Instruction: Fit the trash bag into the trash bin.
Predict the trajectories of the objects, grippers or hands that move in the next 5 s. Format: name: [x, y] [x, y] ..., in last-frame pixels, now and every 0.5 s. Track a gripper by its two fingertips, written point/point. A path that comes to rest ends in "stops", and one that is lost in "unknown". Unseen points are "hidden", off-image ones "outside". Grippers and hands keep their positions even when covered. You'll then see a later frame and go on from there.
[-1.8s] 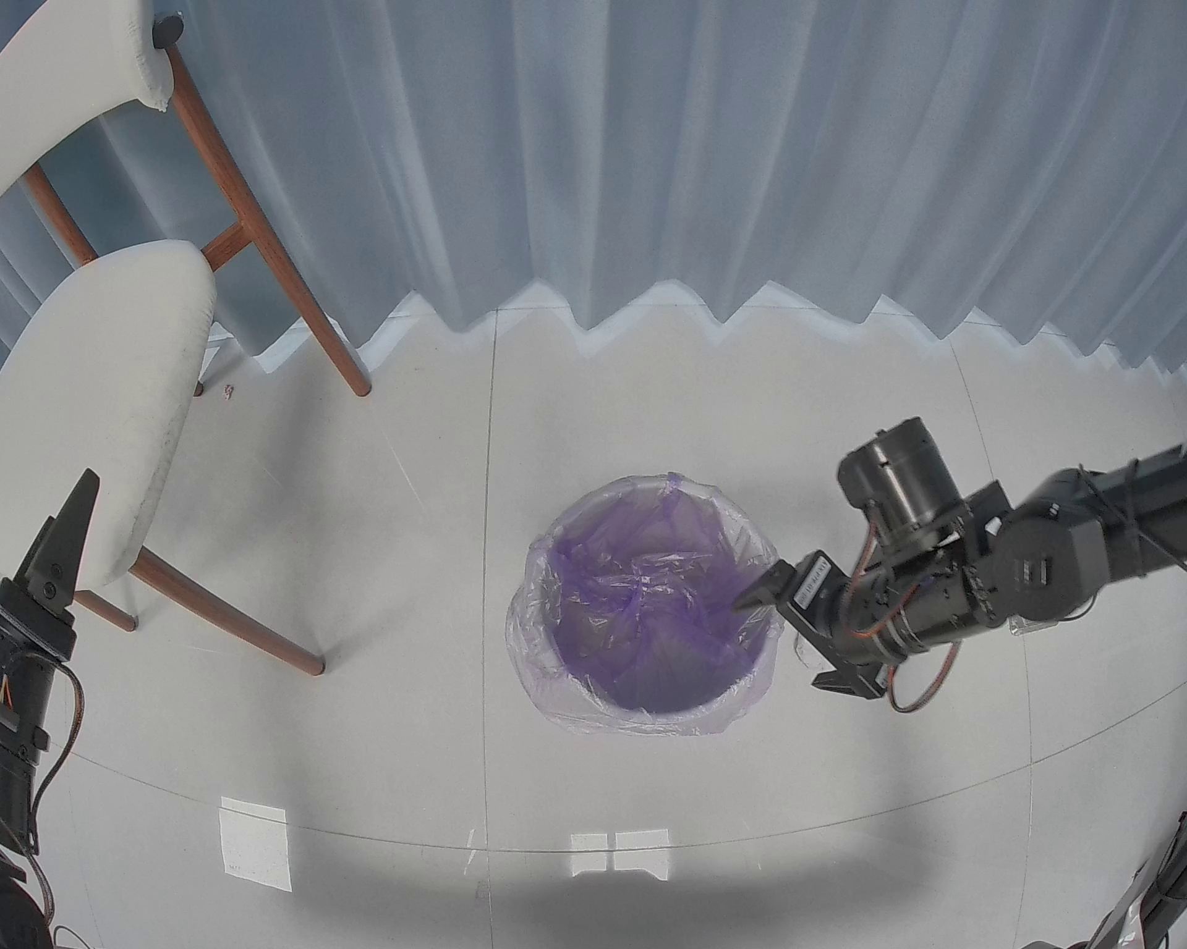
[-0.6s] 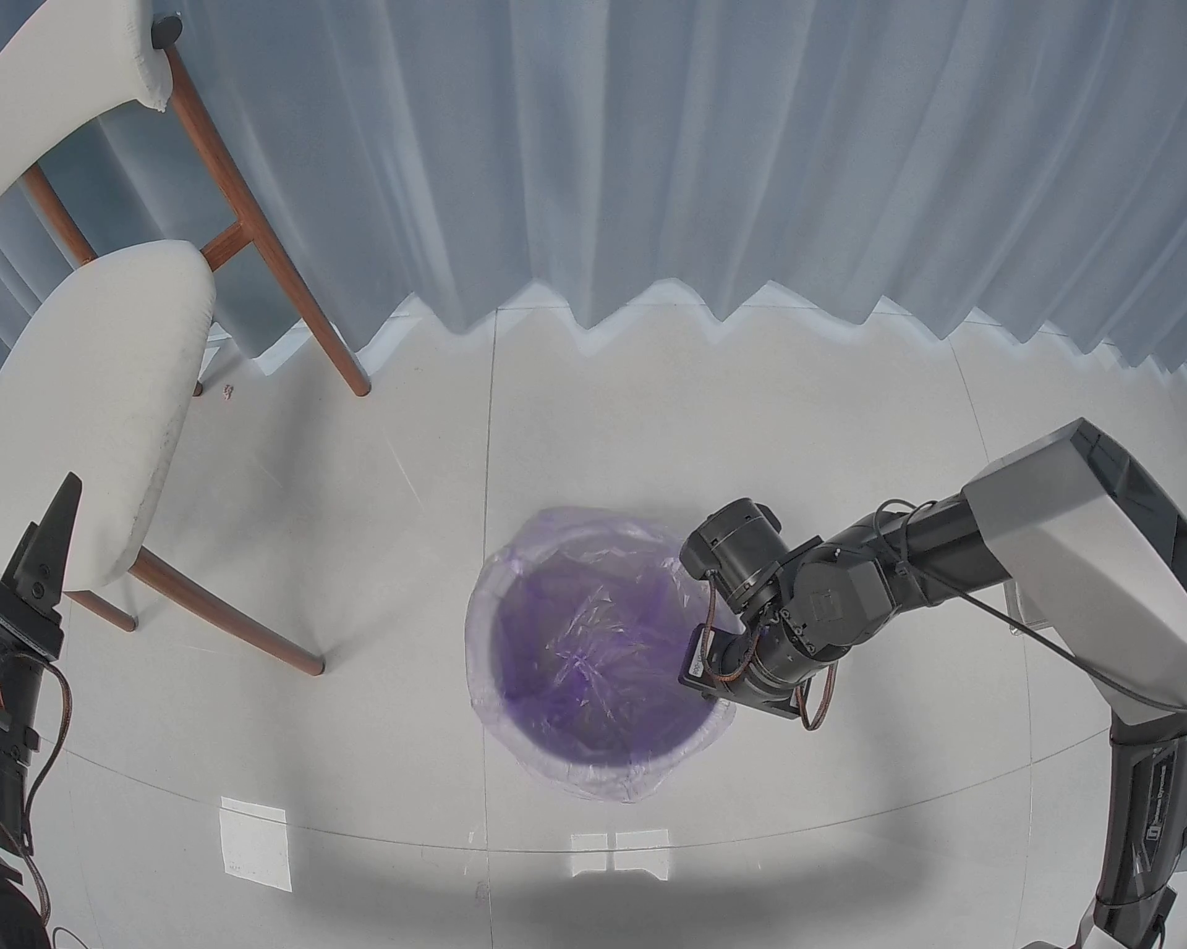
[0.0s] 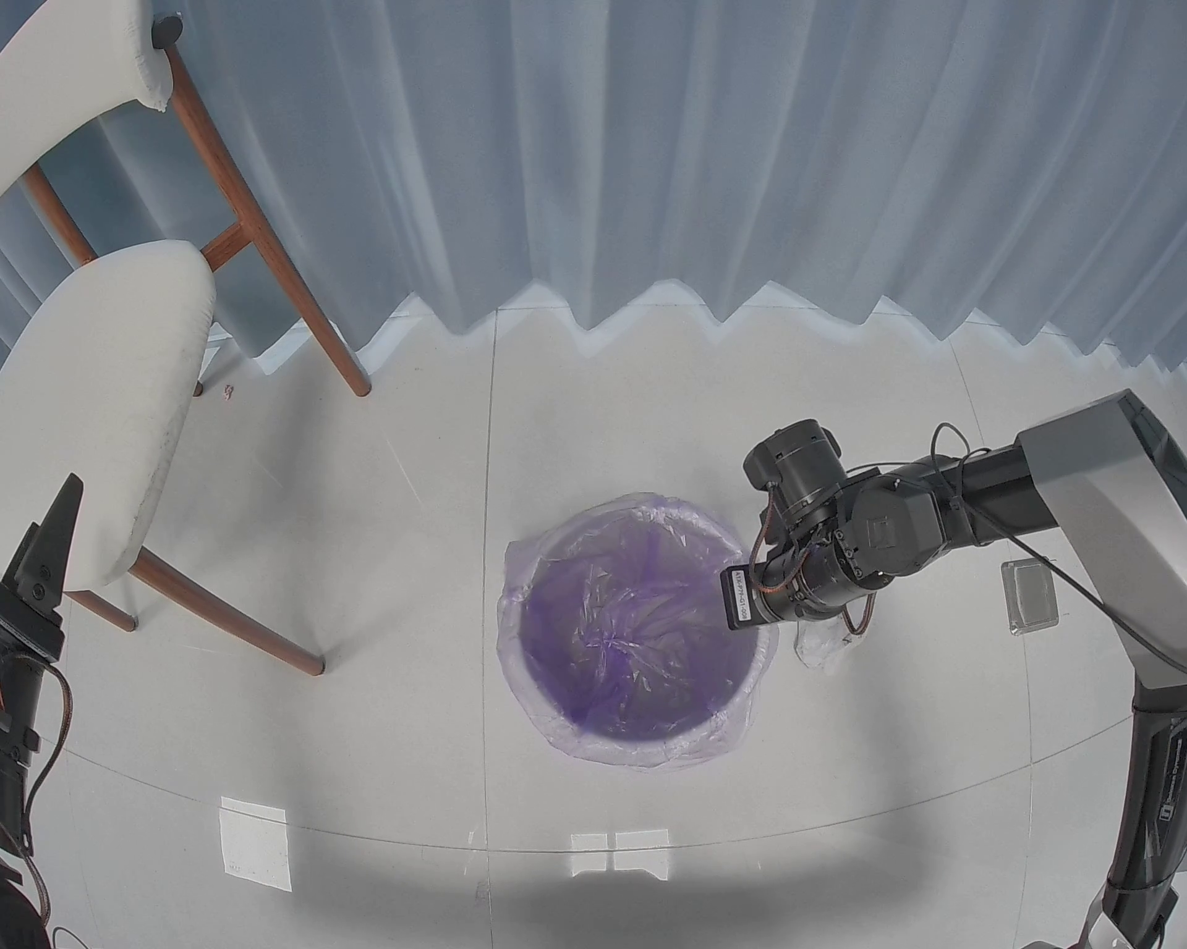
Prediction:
robot's left gripper: [35, 527]/[72, 484] [39, 528]/[76, 485] [105, 551]/[147, 518] [285, 581]/[299, 566] [393, 522]/[393, 519] [475, 486]/[475, 483] [523, 544]/[523, 541] [548, 577]/[549, 575] [539, 581]/[539, 578] [470, 535]/[471, 532] [524, 554]/[525, 552]
robot's right gripper: [741, 613]/[753, 612] [698, 574]/[783, 578] [766, 522]/[855, 556] [1028, 520]/[1084, 569] [1153, 478]/[1184, 534] [1173, 463]/outside [1162, 466]/outside [1155, 475]/outside [1151, 483]/[1185, 527] [1142, 501]/[1178, 541] [1140, 498]/[1178, 538]

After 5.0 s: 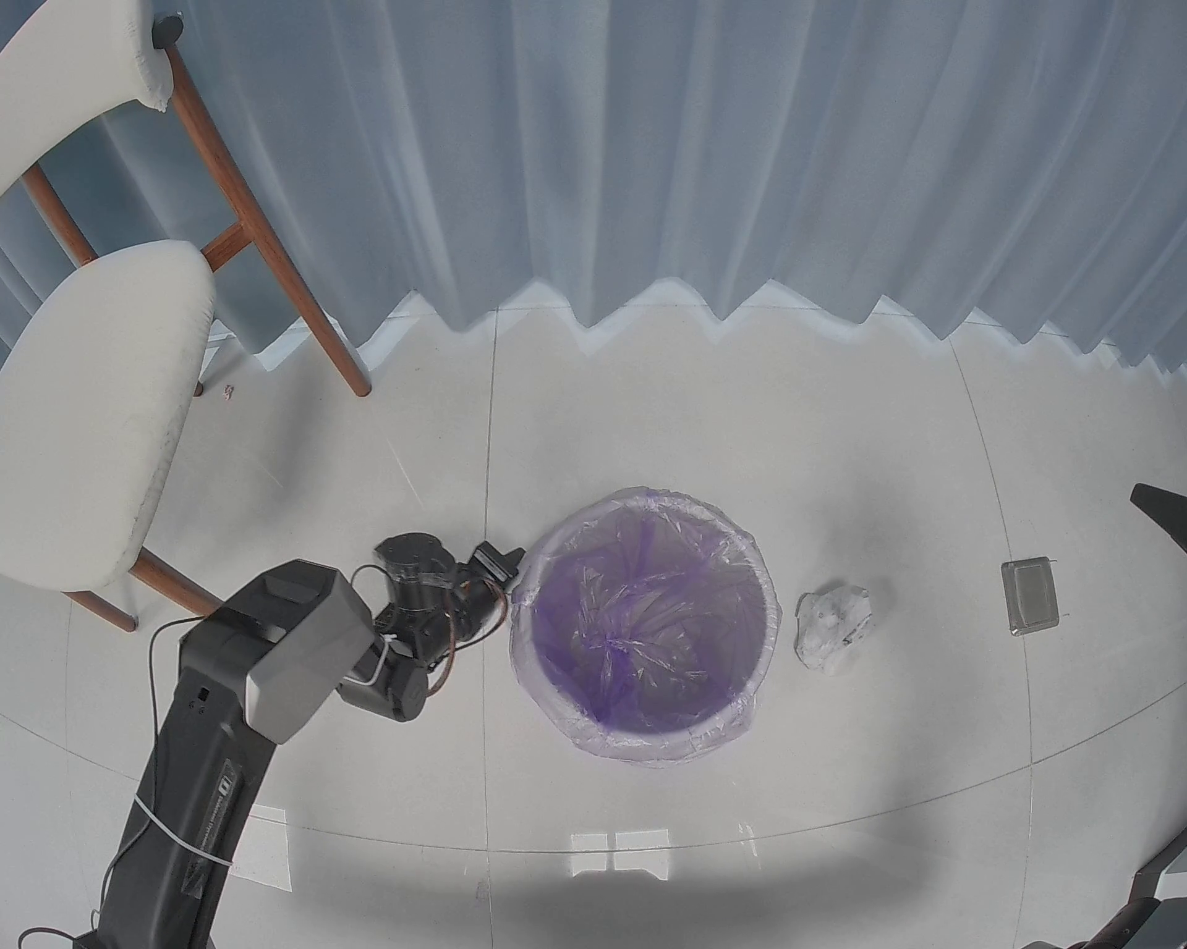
robot's left gripper: [524, 554]/[525, 552] [511, 565]/[513, 562] [435, 531]/[437, 528] [303, 485]/[305, 482] [107, 532]/[109, 532] [69, 663]/[72, 665] [11, 682]/[14, 685] [108, 819]/[112, 822] [88, 814]/[93, 817] stops
robot's right gripper: [1140, 498]/[1178, 538] [1139, 502]/[1177, 542] [1125, 537]/[1166, 571] [1087, 591]/[1139, 611] [1030, 705]/[1091, 701] [1011, 721]/[1075, 708] [964, 707]/[1029, 707] [935, 679]/[1001, 686] [921, 665]/[987, 674] [892, 644]/[957, 656] [866, 624]/[930, 637]

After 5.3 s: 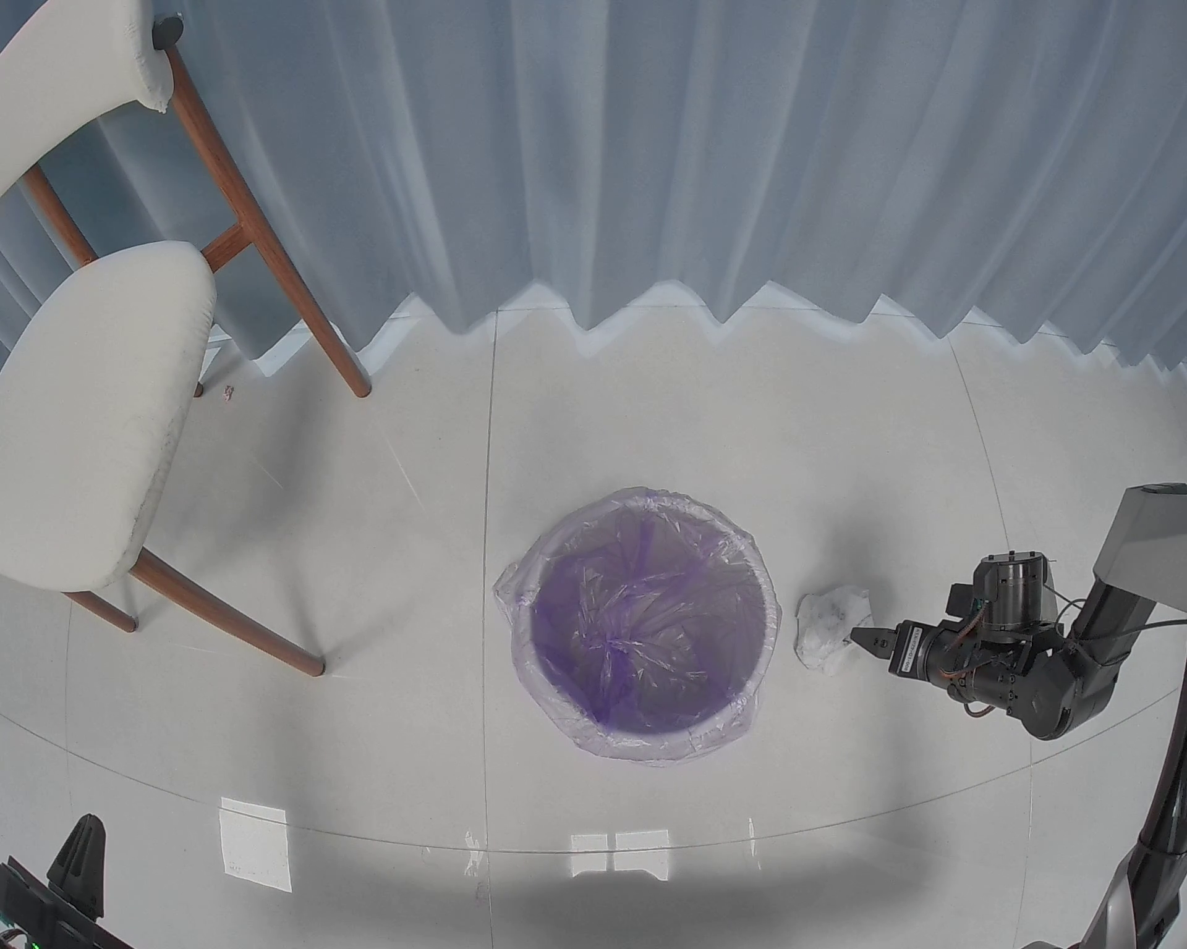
crumpled white paper: [833, 627] [833, 627] [833, 627] [833, 627] [833, 627] [832, 627] [833, 629] [847, 639] [869, 652] [885, 683] [897, 723]
robot's right gripper: [857, 636]/[920, 648] [841, 632]/[901, 644] [829, 621]/[889, 634] [826, 613]/[884, 624] [820, 615]/[877, 626] [828, 617]/[866, 625] [845, 624]/[850, 625] [860, 627]/[865, 629] [883, 642]/[888, 643] [901, 673]/[906, 673] [909, 720]/[914, 721]

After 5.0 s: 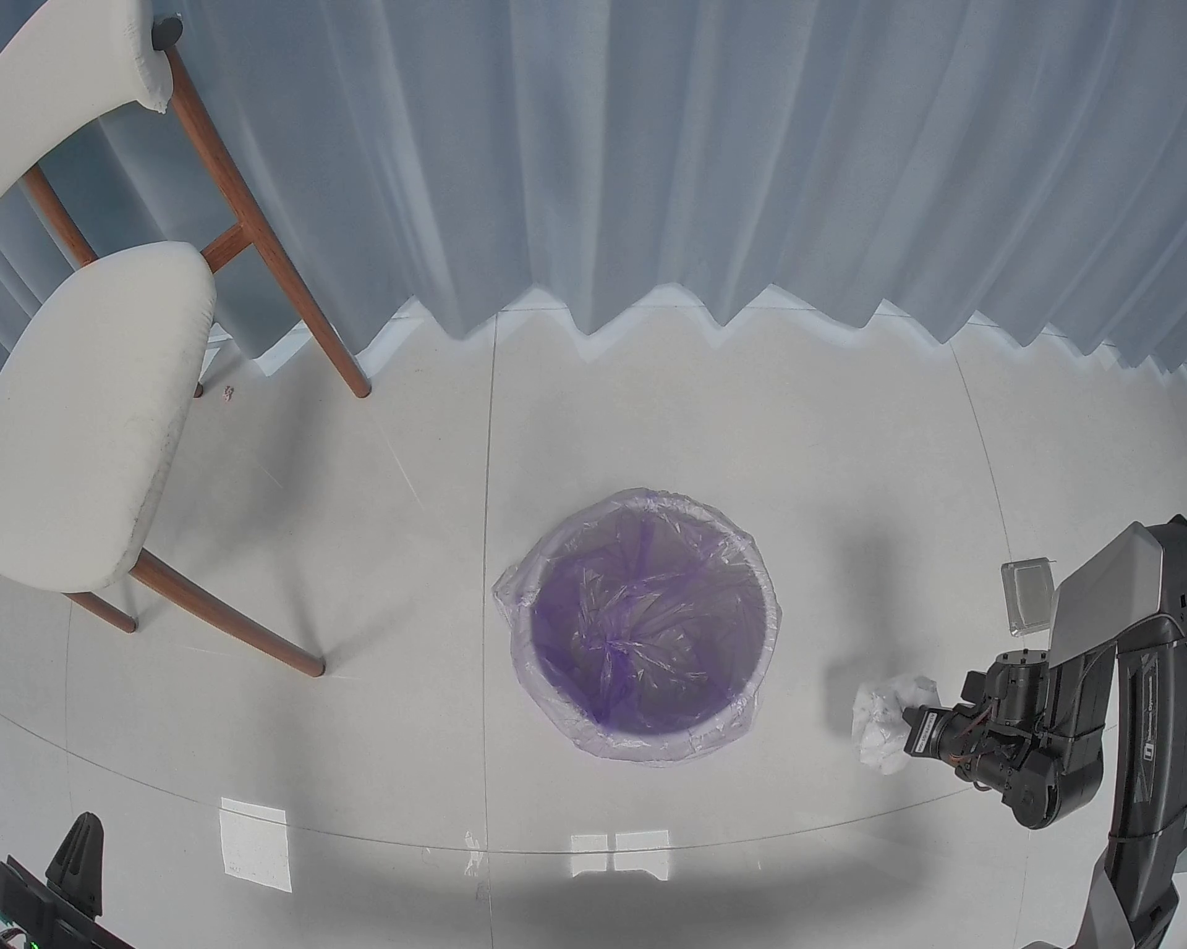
crumpled white paper: [896, 721] [913, 744] [927, 738] [940, 721] [965, 743] [1005, 807] [1009, 815] [986, 786] [920, 733] [833, 683] [755, 628]
robot's right gripper: [908, 716]/[913, 717] [925, 742]/[930, 743] [950, 708]/[956, 709] [948, 712]/[954, 712] [979, 735]/[984, 734] [1025, 801]/[1030, 799] [1042, 824]/[1046, 819] [1014, 784]/[1019, 778] [937, 713]/[943, 708] [853, 676]/[860, 672] [775, 608]/[783, 606]

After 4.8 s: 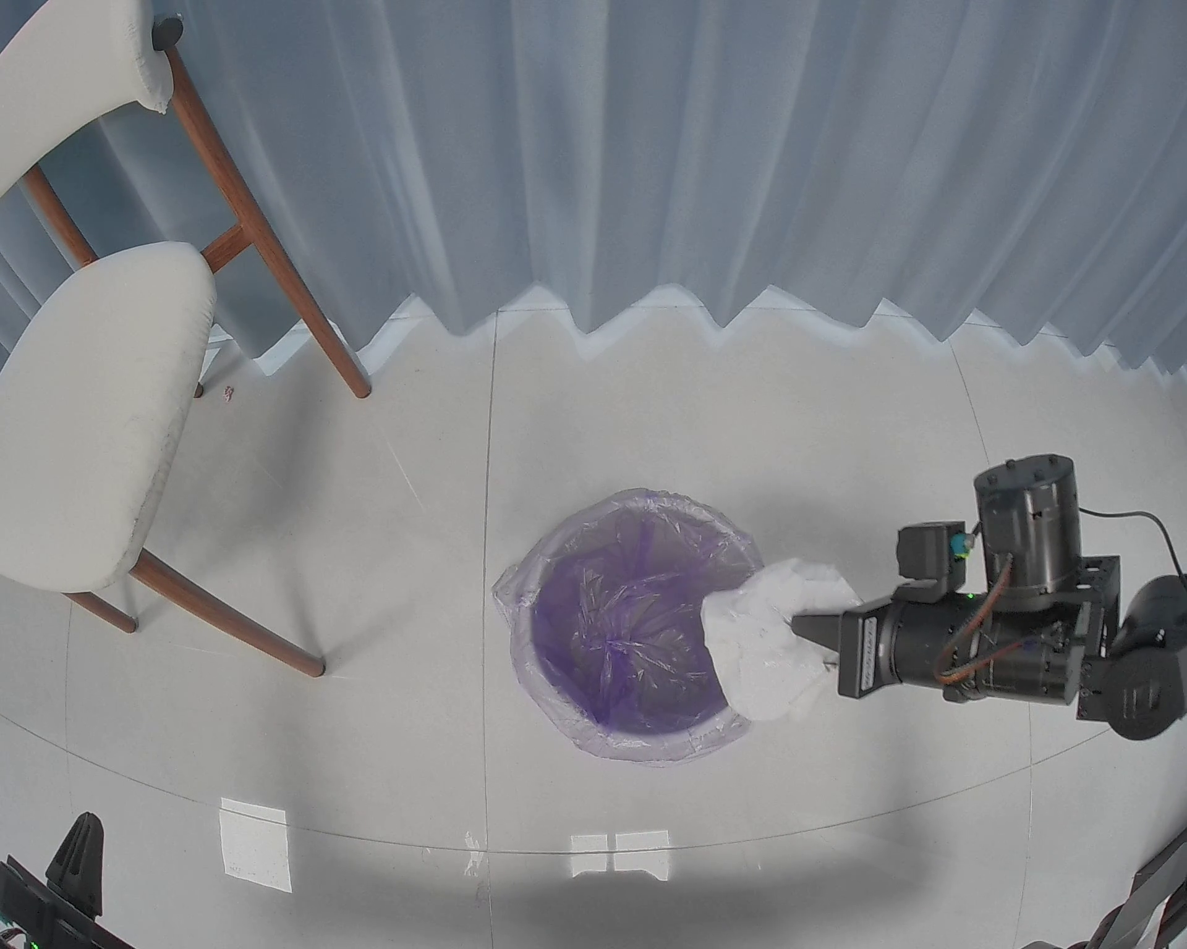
crumpled white paper: [779, 636] [706, 613] [681, 618] [668, 631] [655, 644] stops
robot's right gripper: [802, 627]/[809, 624] [725, 596]/[733, 594] [673, 602]/[681, 600] [629, 613]/[713, 597] [698, 586]/[786, 572] [899, 561]/[974, 564] [1013, 610]/[1079, 613] [1067, 699]/[1125, 693] [1100, 785]/[1158, 760] [1120, 792]/[1180, 754] [1128, 784]/[1186, 748]

